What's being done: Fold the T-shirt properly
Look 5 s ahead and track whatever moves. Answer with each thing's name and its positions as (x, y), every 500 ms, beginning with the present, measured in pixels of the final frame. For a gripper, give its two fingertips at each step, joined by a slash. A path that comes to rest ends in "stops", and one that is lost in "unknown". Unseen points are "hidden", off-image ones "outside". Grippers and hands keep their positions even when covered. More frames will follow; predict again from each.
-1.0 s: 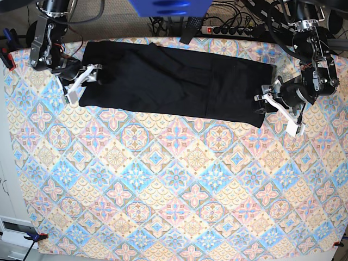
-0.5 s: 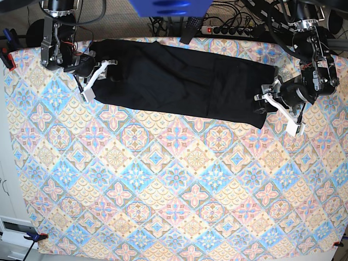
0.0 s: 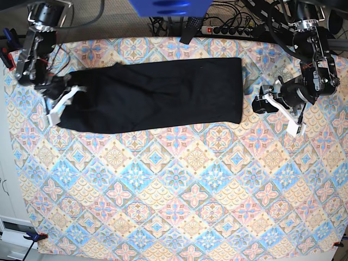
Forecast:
black T-shirt: (154, 96) (164, 99) (174, 101) (182, 100) (191, 99) (191, 99) (189, 99) (189, 99) (189, 99) (189, 100) (184, 108)
robot's left gripper: (265, 106)/(253, 106) (270, 99)/(263, 99) (275, 88)/(268, 88) (269, 86)/(262, 87) (269, 86)/(262, 86) (261, 80)/(254, 81) (258, 85)/(251, 85) (207, 72)/(207, 71) (206, 63)/(205, 63) (226, 75)/(225, 75) (229, 115)/(228, 114)
robot's right gripper: (88, 98)/(86, 98) (95, 112)/(93, 113) (158, 93)/(156, 94) (183, 101)/(181, 103) (201, 99)/(196, 111) (199, 114)/(192, 127) (176, 126)/(167, 137) (158, 154)/(157, 156) (179, 140)/(178, 141) (164, 124)/(163, 125) (134, 107)/(134, 108)

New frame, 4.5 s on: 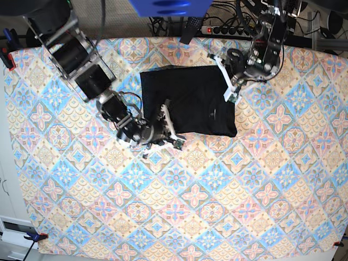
black T-shirt: (189, 100) (184, 108) (178, 115) (178, 115) (178, 115) (177, 115) (132, 126) (111, 130) (98, 132) stops
robot's left gripper: (226, 75)/(225, 75) (229, 115)/(228, 114) (200, 151)/(199, 150) (249, 150)/(248, 150) (280, 123)/(279, 123) (280, 120)/(280, 120) (280, 120)/(279, 120) (280, 120)/(279, 120) (279, 121)/(279, 121) (281, 85)/(281, 85) (277, 23)/(276, 23)
robot's right gripper: (164, 124)/(163, 125) (134, 107)/(134, 108) (134, 99)/(133, 101) (182, 106)/(182, 108) (203, 103)/(202, 104) (197, 98)/(197, 99) (154, 115)/(154, 115) (120, 116)/(120, 117) (120, 115)/(120, 116) (87, 79)/(87, 80) (74, 13)/(74, 14)

